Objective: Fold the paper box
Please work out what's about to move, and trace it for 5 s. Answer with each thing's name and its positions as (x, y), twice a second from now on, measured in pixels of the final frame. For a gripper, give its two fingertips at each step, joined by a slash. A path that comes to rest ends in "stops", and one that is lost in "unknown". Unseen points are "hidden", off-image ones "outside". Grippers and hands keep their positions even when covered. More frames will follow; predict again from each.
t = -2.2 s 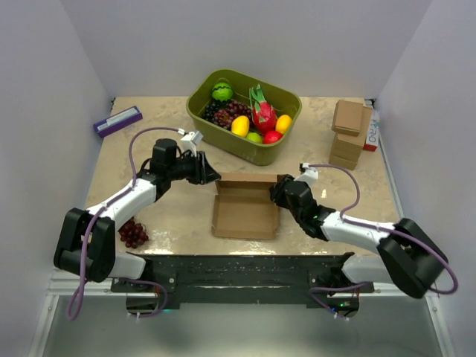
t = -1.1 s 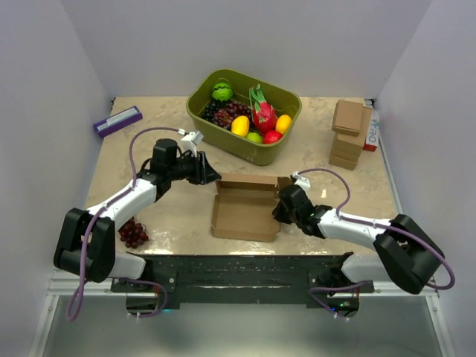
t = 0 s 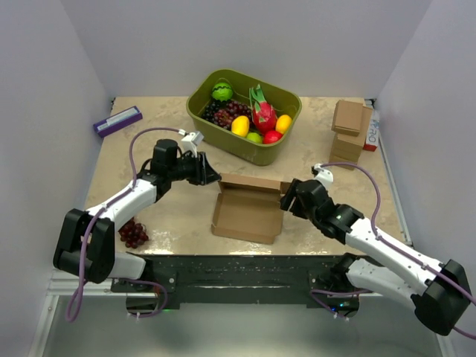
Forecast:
brown cardboard box: (248, 208) (249, 208) (249, 207) (249, 207) (249, 207) (250, 206) (251, 204) (251, 204) (249, 201) (241, 191) (240, 190)
robot's left gripper: (215, 175)/(220, 177) (213, 172)/(222, 175) (213, 172)/(223, 175) (214, 174)/(224, 176) (215, 173)/(224, 174) (217, 172)/(223, 174) (220, 174)/(226, 176) (221, 174)/(226, 175) (217, 172)/(227, 175) (209, 157)/(225, 165) (242, 209)/(252, 216)
robot's right gripper: (282, 200)/(299, 205) (291, 194)/(305, 197) (292, 194)/(303, 196) (292, 191)/(300, 192) (293, 192)/(299, 193) (293, 193)/(297, 194) (289, 193)/(290, 193) (285, 196)/(286, 196) (283, 195)/(284, 195) stops

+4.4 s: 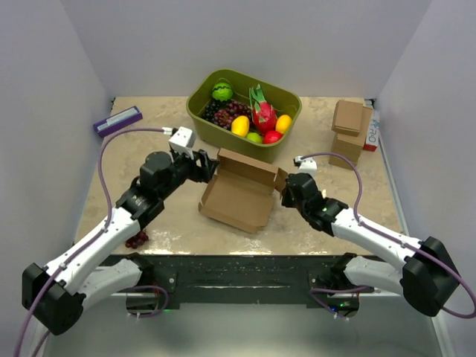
brown cardboard box: (241, 191) (240, 190) (239, 189) (238, 190) (234, 204) (226, 215) (223, 221) (221, 227) (220, 231) stops
robot's left gripper: (202, 154)/(219, 161) (241, 208)/(251, 215) (248, 217)/(255, 221) (258, 221)/(264, 225) (263, 222)/(269, 226) (259, 228)/(264, 232) (252, 238)/(256, 243) (254, 241)/(257, 246) (254, 242)/(256, 247) (254, 242)/(256, 247) (240, 227)/(249, 240)
robot's right gripper: (283, 192)/(284, 192) (284, 192)/(284, 192) (281, 191)/(281, 191) (272, 189)/(272, 189) (261, 191)/(262, 191) (254, 191)/(270, 193) (271, 176)/(288, 177) (252, 199)/(267, 194) (246, 201)/(259, 194) (240, 206)/(252, 198) (246, 200)/(264, 191)

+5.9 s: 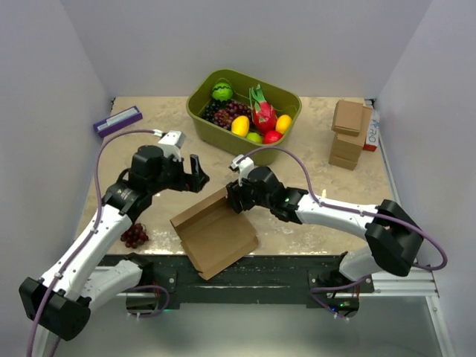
brown cardboard box: (215, 233) (223, 223) (234, 212) (237, 209) (237, 209) (237, 208) (236, 208) (235, 209) (234, 209) (234, 209) (239, 208)
robot's left gripper: (185, 173)/(208, 177) (177, 159)/(201, 162) (180, 166)/(203, 168) (192, 174)/(208, 173) (199, 177)/(209, 176) (203, 178)/(210, 177) (205, 177)/(211, 177) (205, 176)/(215, 176) (209, 171)/(224, 175) (235, 225)/(245, 230) (244, 227)/(251, 231)
robot's right gripper: (228, 201)/(238, 193) (250, 190)/(250, 190) (272, 189)/(272, 189) (273, 190)/(274, 190) (273, 190)/(273, 190) (272, 190)/(272, 190) (269, 191)/(270, 191) stops

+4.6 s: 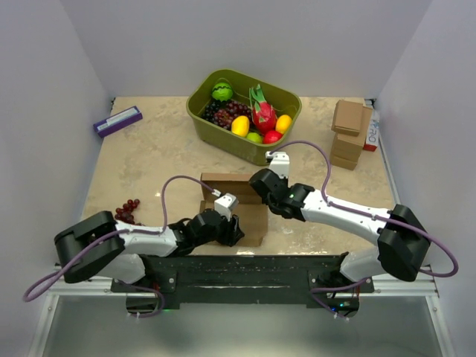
brown cardboard box: (234, 209) (239, 208) (238, 211) (237, 213) (237, 217) (236, 221) (234, 225) (232, 225) stops
robot's left gripper: (235, 227)/(244, 233) (244, 227)/(251, 231) (246, 226)/(253, 230) (246, 227)/(253, 231) (246, 233)/(251, 237) (247, 237)/(251, 241) (246, 241)/(250, 245) stops
robot's right gripper: (270, 191)/(271, 190) (269, 188)/(269, 188) (263, 190)/(263, 190) (255, 187)/(270, 187) (272, 189)/(288, 188) (260, 194)/(273, 189) (251, 199)/(262, 191) (244, 198)/(254, 190) (239, 193)/(246, 187) (240, 188)/(242, 187) (244, 186)/(245, 185)

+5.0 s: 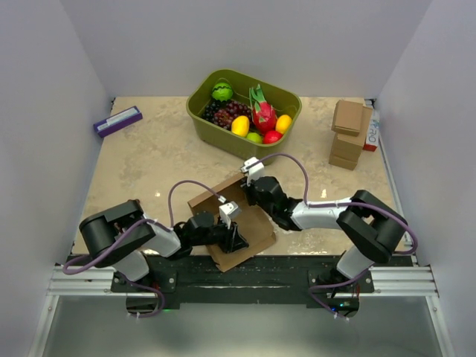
brown cardboard box: (232, 221) (233, 217) (232, 219) (232, 219) (232, 219) (232, 219) (229, 208) (230, 212) (228, 212) (226, 210) (224, 211)
robot's left gripper: (246, 241)/(248, 245) (245, 239)/(247, 242) (243, 237)/(248, 241) (237, 226)/(251, 236) (222, 170)/(242, 185) (204, 171)/(225, 186) (203, 170)/(224, 185) (197, 167)/(219, 182) (210, 180)/(219, 188) (209, 197)/(212, 199) (208, 198)/(213, 201)
robot's right gripper: (244, 186)/(245, 185) (252, 182)/(253, 181) (249, 185)/(266, 181) (259, 205)/(277, 202) (270, 235)/(283, 234) (267, 238)/(275, 237) (272, 228)/(273, 228) (275, 220)/(276, 220) (272, 219)/(278, 216) (265, 204)/(289, 201) (252, 192)/(275, 197)

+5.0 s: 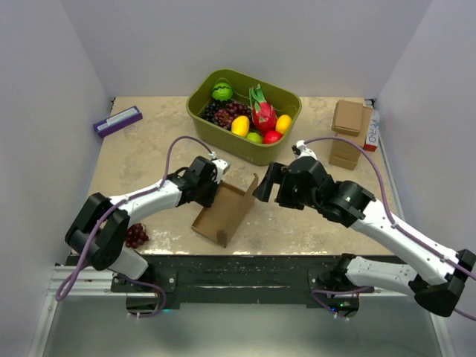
brown cardboard box: (224, 210) (224, 211) (225, 206) (235, 203) (243, 198) (245, 197) (245, 197) (240, 196) (234, 196) stops
robot's left gripper: (208, 198)/(212, 201) (199, 188)/(216, 196) (191, 178)/(211, 186) (194, 171)/(214, 181) (200, 168)/(219, 180) (196, 162)/(215, 174) (199, 146)/(218, 156) (203, 149)/(220, 160) (201, 150)/(218, 164) (187, 166)/(208, 177) (193, 175)/(204, 180)
robot's right gripper: (254, 193)/(278, 198) (235, 196)/(258, 201) (247, 195)/(249, 195) (245, 175)/(245, 175) (242, 170)/(246, 161) (258, 149)/(275, 137) (272, 187)/(287, 184) (274, 186)/(275, 186) (257, 181)/(258, 181) stops

